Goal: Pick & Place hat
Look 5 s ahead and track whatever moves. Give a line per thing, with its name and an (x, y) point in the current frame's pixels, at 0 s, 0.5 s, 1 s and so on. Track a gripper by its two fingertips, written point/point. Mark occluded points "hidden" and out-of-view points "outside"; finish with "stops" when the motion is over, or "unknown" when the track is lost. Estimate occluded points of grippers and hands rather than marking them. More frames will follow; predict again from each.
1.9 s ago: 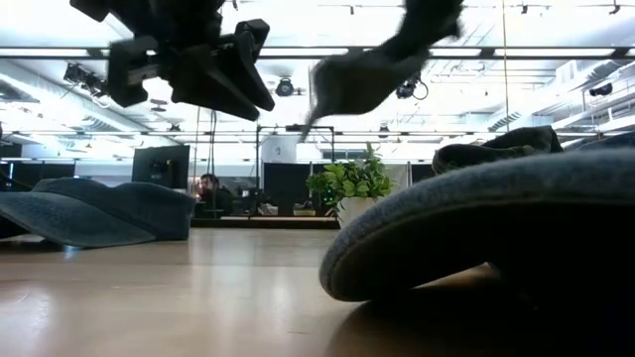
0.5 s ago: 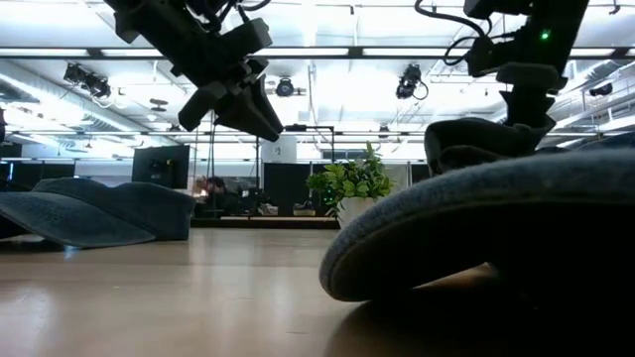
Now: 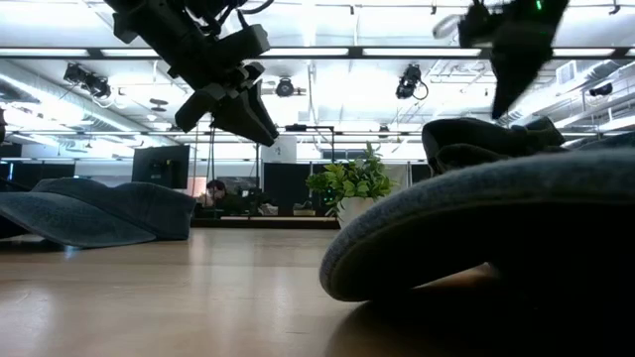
blue denim cap: (96, 212) (96, 212) (95, 212) (94, 212) (93, 212) (128, 191) (148, 179) (152, 179) (162, 174) (169, 187) (265, 140)
robot's left gripper: (275, 135)/(270, 142) (232, 153)/(228, 156) (157, 190)/(158, 190) (158, 184)/(159, 182) (138, 209)/(137, 208) (109, 153)/(107, 154) (94, 154)/(91, 155) (94, 156)/(91, 157) (118, 145)/(113, 146) (142, 132)/(131, 132) (174, 138)/(130, 140)
robot's right gripper: (494, 120)/(495, 121) (403, 21)/(404, 35) (374, 101)/(372, 102) (347, 106)/(347, 106) (346, 106)/(345, 105) (323, 77)/(321, 80) (259, 112)/(258, 122) (239, 154)/(240, 163) (252, 176)/(252, 177) (252, 177)/(252, 177) (287, 147)/(288, 148)

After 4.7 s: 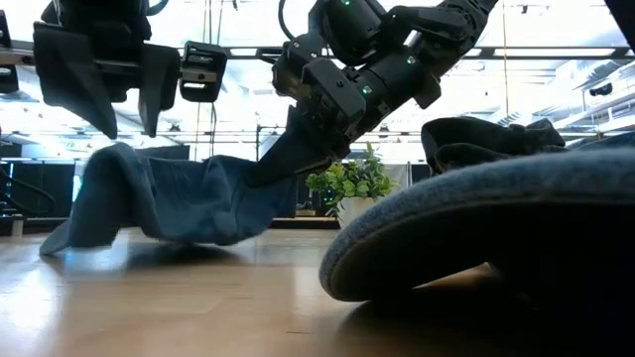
blue denim cap: (171, 198) (328, 100) (473, 65) (600, 122) hidden hidden hidden hidden hidden hidden hidden
robot's left gripper: (153, 132)/(120, 133) (175, 137)/(133, 139) (197, 143)/(164, 148) (217, 139)/(190, 145) (217, 140)/(191, 145) (223, 142)/(199, 147) (223, 143)/(199, 147) (222, 143)/(199, 147) (222, 143)/(199, 147) (233, 131)/(211, 134) (233, 131)/(211, 133)
robot's right gripper: (252, 177)/(252, 177) (343, 82)/(343, 82) outside outside outside outside outside outside outside outside/(618, 18) (501, 95)/(473, 113)

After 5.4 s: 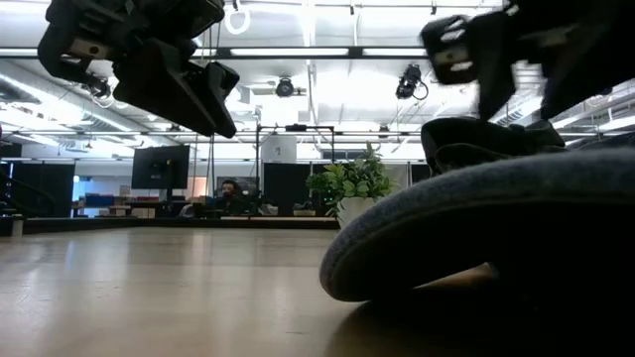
blue denim cap: (501, 228) (498, 226) (494, 223) (462, 201) (488, 95) (581, 83) hidden hidden hidden hidden hidden
robot's left gripper: (232, 133)/(212, 132) (232, 133)/(213, 131) (232, 134)/(214, 132) (232, 134)/(214, 133) (238, 133)/(221, 134) (263, 126)/(254, 130) (275, 131)/(271, 135) (275, 132)/(271, 135) (274, 133)/(271, 136) (274, 133)/(271, 136) (257, 64)/(258, 62)
robot's right gripper: (538, 111)/(483, 114) (576, 151)/(486, 151) (561, 250)/(464, 227) (466, 220)/(460, 219) (483, 21)/(482, 23) outside outside outside outside outside outside

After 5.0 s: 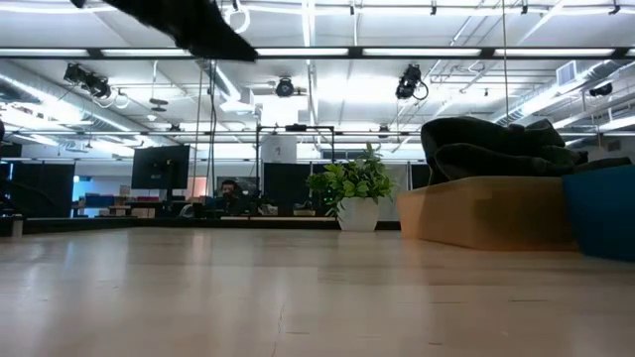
robot's left gripper: (257, 64)/(258, 62) (163, 5)/outside (159, 18)/(151, 4) (169, 34)/(162, 20) (174, 41)/(169, 30) (175, 38)/(170, 27) (166, 44)/(163, 35) (138, 30)/(134, 20) (153, 38)/(150, 29) (166, 73)/(166, 66) (166, 82)/(165, 77)
robot's right gripper: outside outside (512, 4)/(516, 18) (495, 18)/(505, 21) outside outside (422, 52)/(415, 63) (459, 42)/(448, 53) (472, 59)/(464, 68) (474, 87)/(467, 96) (473, 101)/(467, 108)

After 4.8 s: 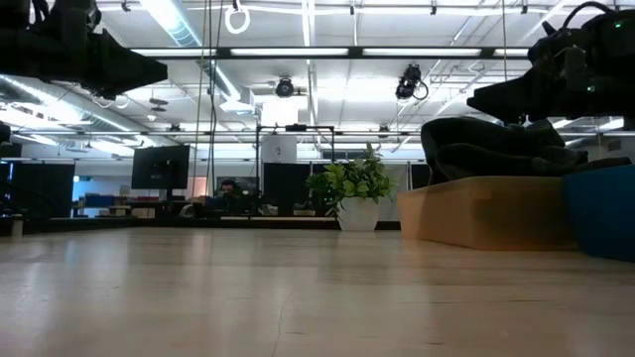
robot's left gripper: (166, 75)/(166, 70) (163, 105)/(161, 101) (153, 132)/(152, 128) (153, 133)/(152, 129) (156, 129)/(155, 124) (156, 127)/(155, 123) (157, 116)/(156, 110) (156, 87)/(155, 79) (167, 86)/(165, 78) (171, 93)/(167, 86) (171, 93)/(167, 87)
robot's right gripper: (473, 94)/(467, 101) (474, 106)/(467, 113) (476, 120)/(469, 127) (483, 144)/(476, 151) (478, 151)/(475, 159) (477, 148)/(474, 155) (485, 64)/(474, 76) (483, 80)/(477, 90) (483, 91)/(480, 101) (483, 97)/(480, 106) (482, 100)/(480, 109)

